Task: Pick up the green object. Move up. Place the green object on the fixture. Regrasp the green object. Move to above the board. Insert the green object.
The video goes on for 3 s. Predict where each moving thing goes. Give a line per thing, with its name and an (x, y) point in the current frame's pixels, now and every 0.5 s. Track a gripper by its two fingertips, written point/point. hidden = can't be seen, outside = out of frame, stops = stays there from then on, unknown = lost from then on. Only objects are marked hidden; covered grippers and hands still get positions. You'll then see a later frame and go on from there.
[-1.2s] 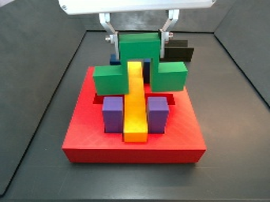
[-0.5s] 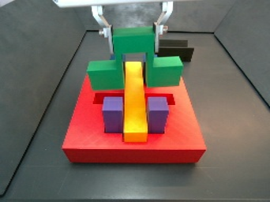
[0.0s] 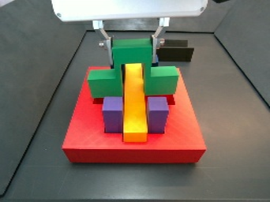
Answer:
green arch block: (133, 71) (131, 75) (132, 77) (134, 79) (136, 81) (136, 84) (135, 88)
gripper: (143, 59)/(121, 61) (141, 64)/(120, 64) (142, 67)/(121, 68) (142, 69)/(121, 69) (146, 71)/(126, 72) (143, 73)/(122, 73) (144, 83)/(125, 83)

